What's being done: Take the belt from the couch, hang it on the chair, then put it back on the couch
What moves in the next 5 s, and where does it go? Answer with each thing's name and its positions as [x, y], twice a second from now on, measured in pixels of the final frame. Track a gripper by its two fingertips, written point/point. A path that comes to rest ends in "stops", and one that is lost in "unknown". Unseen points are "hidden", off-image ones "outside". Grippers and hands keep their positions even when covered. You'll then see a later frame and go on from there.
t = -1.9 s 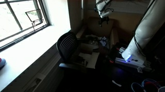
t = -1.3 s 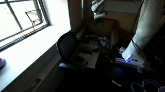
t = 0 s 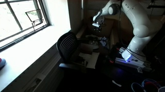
brown leather belt: [97, 41] [97, 41] [97, 41] [97, 41] [97, 41] [97, 41] [97, 41] [96, 40] [93, 36] [90, 31] [89, 26]
black two-finger gripper: [95, 31]/[100, 32] [98, 34]/[102, 35] [99, 37]/[104, 37] [100, 39]/[104, 39] [98, 41]/[102, 41] [99, 41]/[101, 41] [99, 41]/[101, 41] [98, 39]/[99, 39] [95, 32]/[96, 32] [93, 24]/[94, 24] [94, 17]/[95, 17]

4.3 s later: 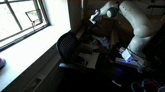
brown leather belt: [91, 33] [89, 28] [89, 25] [85, 19] [81, 17] [71, 17] [66, 17] [67, 17] [68, 16] [69, 18] [68, 25]
black two-finger gripper: [93, 27]/[93, 27] [93, 20]/[94, 20] [92, 16]/[93, 16] [84, 7]/[84, 7] [80, 3]/[81, 3] [68, 3]/[69, 4] [61, 4]/[62, 4] [62, 3]/[63, 3] [63, 2]/[64, 2] [65, 4]/[66, 5] [64, 14]/[64, 14]

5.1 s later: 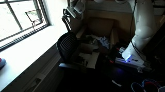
brown leather belt: [67, 27] [69, 30] [71, 34] [73, 35] [73, 30] [67, 30] [62, 32] [66, 36] [68, 37] stops
black two-finger gripper: [63, 17]/[64, 17] [66, 23]/[67, 24] [69, 29]/[70, 30] [74, 33]/[74, 33] [71, 21]/[72, 21] [65, 18]/[66, 19] [60, 20]/[61, 21] [71, 31]/[71, 31] [76, 37]/[77, 38] [77, 36]/[79, 38] [76, 31]/[81, 34]

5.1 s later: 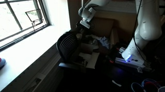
black two-finger gripper: [76, 29]/[81, 33] [78, 25]/[83, 28] [79, 14]/[82, 19] [79, 11]/[82, 18] [78, 16]/[82, 22] [76, 22]/[82, 27] [74, 29]/[80, 34] [74, 34]/[80, 38] [74, 37]/[81, 40] [72, 40]/[78, 42] [70, 40]/[75, 40]

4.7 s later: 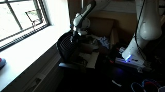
brown leather belt: [68, 37] [68, 37] [68, 37] [68, 37] [68, 37] [68, 37] [68, 38] [65, 40] [59, 31] [65, 20] [76, 11]
black two-finger gripper: [71, 42]/[77, 42] [69, 40]/[74, 39] [69, 39]/[74, 38] [68, 38]/[73, 37] [69, 37]/[73, 37] [69, 37]/[71, 36] [69, 36]/[70, 36] [65, 36]/[66, 36] [59, 20]/[60, 20] outside outside

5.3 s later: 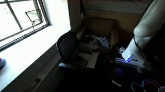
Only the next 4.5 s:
brown leather belt: [82, 5] [84, 10] [86, 13] [88, 12] [91, 16] [99, 23] [97, 24] [98, 29] [99, 34] [101, 38]
black two-finger gripper: outside outside outside outside outside [100, 10]/[101, 10] [100, 12]/[101, 12] [100, 18]/[102, 17] [100, 23]/[103, 23] [100, 28]/[104, 27]

